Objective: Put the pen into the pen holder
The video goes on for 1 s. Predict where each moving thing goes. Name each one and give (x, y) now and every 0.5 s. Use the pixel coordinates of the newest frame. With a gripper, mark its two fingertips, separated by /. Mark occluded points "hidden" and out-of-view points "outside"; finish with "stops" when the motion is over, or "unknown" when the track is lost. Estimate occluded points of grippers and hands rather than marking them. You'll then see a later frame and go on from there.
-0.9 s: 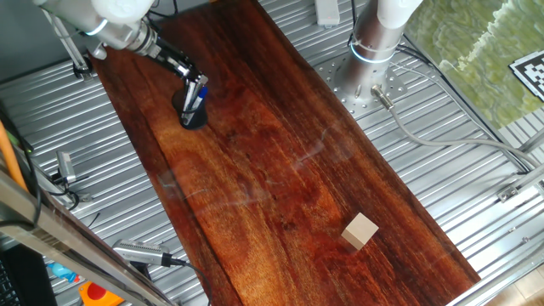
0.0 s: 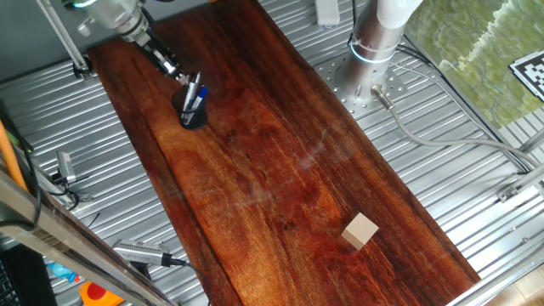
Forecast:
gripper: (185, 84)/(183, 82) (171, 107)/(171, 107) (165, 135)/(165, 135)

